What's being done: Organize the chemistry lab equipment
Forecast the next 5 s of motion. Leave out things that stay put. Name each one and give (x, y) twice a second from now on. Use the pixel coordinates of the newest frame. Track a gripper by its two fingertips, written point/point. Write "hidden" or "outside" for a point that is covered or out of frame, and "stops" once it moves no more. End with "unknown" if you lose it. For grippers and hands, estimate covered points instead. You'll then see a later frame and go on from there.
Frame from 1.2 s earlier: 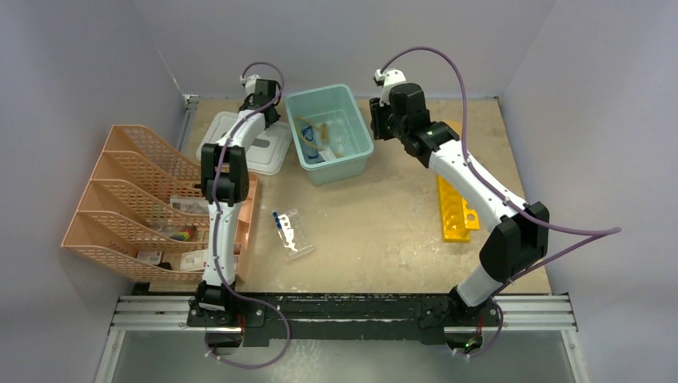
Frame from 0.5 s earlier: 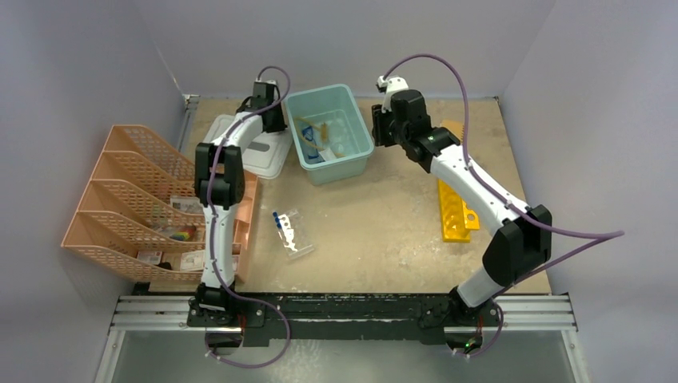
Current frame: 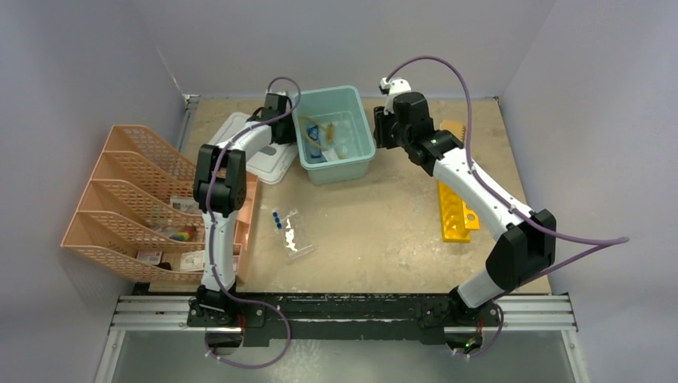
white lid with grey handle: (254, 147) (277, 150) (284, 151) (286, 150) (286, 150) (286, 150) (283, 146) (279, 131) (274, 117) (301, 116) (337, 119)
teal plastic bin: (334, 134) (354, 140) stops
robot's left gripper: (295, 144)/(298, 143) (314, 164)/(317, 164) (307, 169)/(314, 167) (249, 151)/(262, 145) (247, 166)/(259, 161) (251, 161)/(261, 158) (253, 158)/(255, 158) (235, 143)/(237, 143) (244, 136)/(246, 135) (270, 120)/(272, 119) (305, 131)/(308, 130)
robot's right gripper: (375, 134)/(384, 131) (375, 134)/(385, 132) (376, 137)/(386, 136) (377, 139)/(386, 137) (377, 139)/(386, 138) (377, 139)/(386, 138) (378, 138)/(387, 136) (375, 137)/(385, 135) (353, 128)/(370, 124) (345, 122)/(364, 121) (372, 116)/(395, 116)

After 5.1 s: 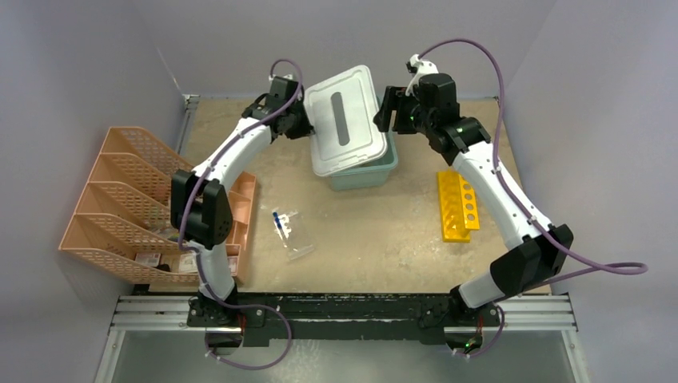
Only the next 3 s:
white lid with grey handle: (344, 120) (354, 122) (358, 128) stops
robot's left gripper: (310, 132)/(312, 132) (317, 130)/(319, 130) (323, 130)/(332, 127) (318, 130)/(328, 127) (316, 126)/(328, 122) (288, 117)/(308, 112) (223, 154)/(247, 145)
robot's right gripper: (376, 119)/(398, 118) (384, 135)/(401, 136) (394, 147)/(403, 147) (396, 149)/(401, 149) (395, 145)/(404, 146) (418, 134)/(443, 136) (445, 179)/(481, 185)

